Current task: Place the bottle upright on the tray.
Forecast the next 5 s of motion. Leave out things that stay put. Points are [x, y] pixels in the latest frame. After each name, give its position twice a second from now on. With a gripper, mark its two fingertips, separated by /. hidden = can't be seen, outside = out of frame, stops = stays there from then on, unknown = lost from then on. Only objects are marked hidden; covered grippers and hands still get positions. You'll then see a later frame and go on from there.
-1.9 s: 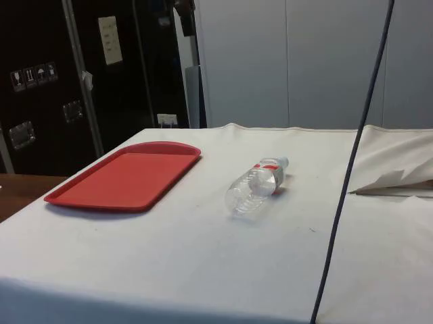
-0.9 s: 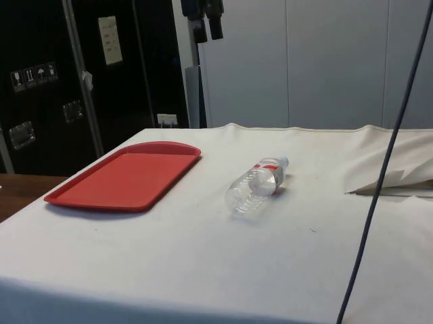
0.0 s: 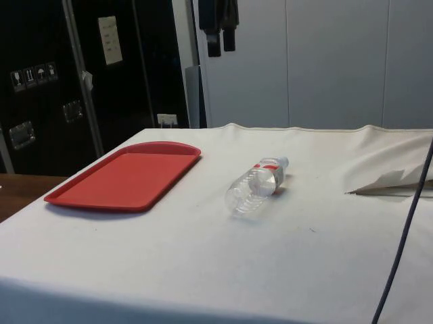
black two-finger gripper: [214, 56]/[229, 50] [220, 73]/[235, 65] [227, 93]/[242, 85] [228, 106]/[243, 96] [228, 116]/[244, 106] [228, 119]/[247, 109] [229, 119]/[249, 110] [232, 122]/[253, 112] [235, 126]/[259, 117] [235, 128]/[262, 118] [234, 128]/[263, 118]

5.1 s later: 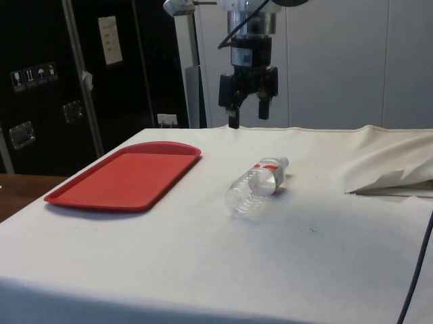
black two-finger gripper: [234, 128]/[263, 118] [233, 127]/[264, 118] [231, 126]/[266, 119] [231, 127]/[267, 120] [232, 130]/[270, 122] [233, 133]/[273, 125] [234, 134]/[275, 127] [234, 135]/[277, 129] [234, 137]/[279, 132] [236, 141]/[281, 138] [236, 145]/[282, 143]

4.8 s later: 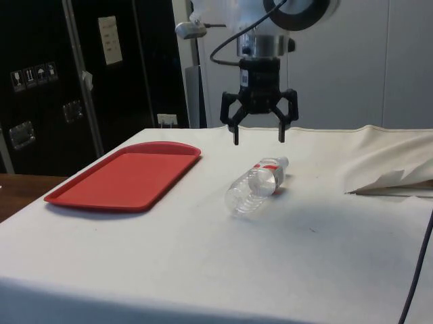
black two-finger gripper: [236, 144]/[281, 142] [237, 147]/[283, 145] [236, 148]/[283, 147] [236, 149]/[283, 150] [236, 149]/[283, 151] [236, 149]/[282, 152] [235, 148]/[280, 153] [235, 148]/[279, 154] [236, 148]/[279, 155] [238, 151]/[281, 158] [241, 155]/[282, 161]

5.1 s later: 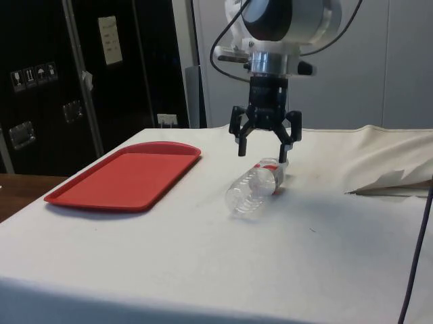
black two-finger gripper: [242, 155]/[282, 162] [243, 155]/[281, 162] [243, 155]/[280, 162] [245, 154]/[282, 163] [250, 153]/[286, 162] [251, 153]/[288, 162] [250, 152]/[287, 161] [250, 156]/[289, 164] [248, 161]/[286, 169] stops

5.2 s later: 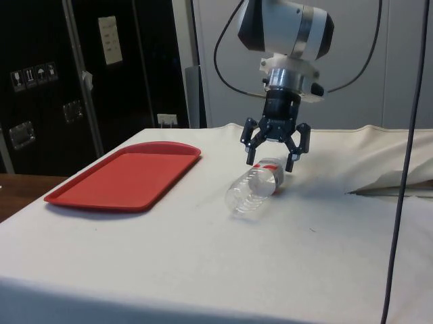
clear plastic bottle with red label: [257, 185] [257, 185] [257, 185] [257, 185] [257, 185] [257, 185] [256, 184] [252, 178] [249, 171] [242, 158] [233, 147]
black two-finger gripper: [250, 164]/[288, 171] [251, 167]/[290, 174] [248, 169]/[286, 179] [246, 170]/[284, 181] [245, 170]/[283, 182] [246, 173]/[283, 185] [248, 175]/[279, 187] [257, 174]/[269, 181] [254, 167]/[267, 174] [247, 156]/[259, 162] [239, 145]/[251, 151]

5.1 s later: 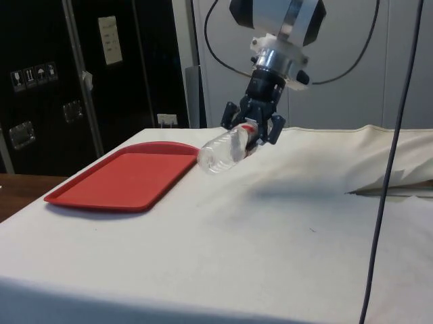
clear plastic bottle with red label: [231, 145] [217, 135] [202, 125] [187, 115] [175, 107] [166, 107] [157, 109] [151, 111] [146, 110] [140, 110] [135, 110]
black two-finger gripper: [237, 142]/[249, 149] [223, 131]/[235, 138] [209, 120]/[221, 127] [194, 109]/[207, 116] [182, 101]/[195, 107] [173, 100]/[185, 105] [164, 100]/[177, 105] [158, 101]/[170, 105] [152, 99]/[165, 102] [145, 99]/[157, 101] [138, 99]/[151, 101]

